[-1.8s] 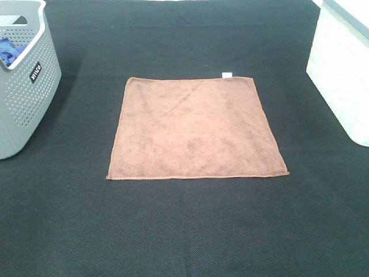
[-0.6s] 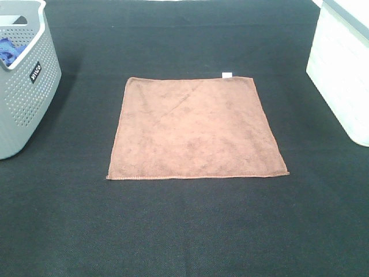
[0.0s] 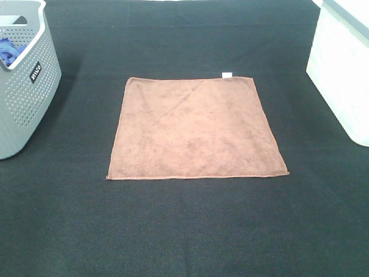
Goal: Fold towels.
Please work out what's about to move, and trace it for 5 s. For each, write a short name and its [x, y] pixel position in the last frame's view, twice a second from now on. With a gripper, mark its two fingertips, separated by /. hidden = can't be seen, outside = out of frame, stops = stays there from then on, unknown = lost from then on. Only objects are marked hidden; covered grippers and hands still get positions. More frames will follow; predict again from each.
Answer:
left gripper: outside outside outside outside outside outside outside [38, 163]/[6, 188] [61, 165]/[32, 187] [88, 159]/[65, 180] [111, 153]/[88, 173]
right gripper: outside outside outside outside outside outside outside [301, 171]/[342, 185] [292, 152]/[331, 166] [276, 147]/[311, 162] [264, 149]/[296, 164]

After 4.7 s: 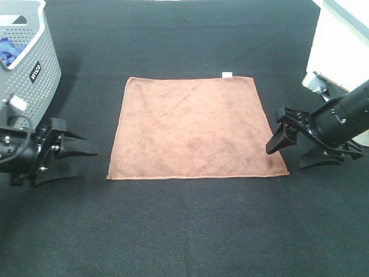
orange towel: [195, 129] [195, 129] [195, 129] [196, 129] [197, 129] [193, 143] [190, 156] [189, 152] [188, 138] [188, 120] [190, 126]
left gripper: [99, 154]/[78, 175] [120, 152]/[97, 171] [142, 151]/[117, 166] [144, 155]/[136, 161] [140, 160]/[138, 164] [122, 178]/[120, 181] [103, 195]/[101, 198] [100, 178]/[97, 181] [107, 129]/[104, 133] [113, 97]/[110, 100] [125, 112]/[119, 116]
right gripper: [267, 152]/[300, 167] [262, 146]/[292, 161] [257, 140]/[284, 155] [252, 148]/[262, 152] [253, 153]/[256, 154] [261, 172]/[265, 173] [270, 190]/[273, 192] [266, 166]/[269, 168] [258, 123]/[262, 125] [247, 97]/[250, 98] [246, 106]/[253, 109]

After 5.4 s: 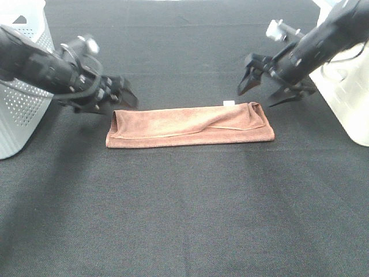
orange towel: [190, 126] [190, 126] [189, 125] [187, 124] [153, 110] [164, 114] [179, 119] [191, 123] stops
left gripper: [137, 106]/[112, 115] [131, 117]/[104, 130] [128, 117]/[112, 125] [126, 116]/[120, 119] [98, 81]/[95, 84] [133, 76]/[129, 79] [182, 86]/[169, 94] [216, 94]/[194, 107] [190, 81]/[167, 92] [164, 67]/[141, 78] [145, 58]/[121, 67]
right gripper: [239, 94]/[269, 106] [247, 107]/[281, 117] [248, 108]/[282, 118] [248, 108]/[282, 118] [248, 109]/[283, 118] [250, 112]/[284, 122] [250, 113]/[284, 123] [246, 113]/[279, 123] [224, 111]/[255, 123] [202, 109]/[230, 123] [192, 108]/[219, 122]

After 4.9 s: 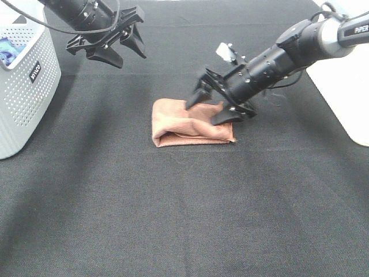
left gripper: [145, 58]/[122, 67] [144, 59]/[120, 69] [104, 48]/[80, 57] [62, 35]/[38, 44] [25, 24]/[1, 32] outside outside outside outside outside outside
right gripper: [186, 108]/[212, 123] [209, 108]/[237, 118] [234, 97]/[267, 103] [258, 84]/[297, 89] [280, 74]/[323, 76] outside outside outside outside outside outside

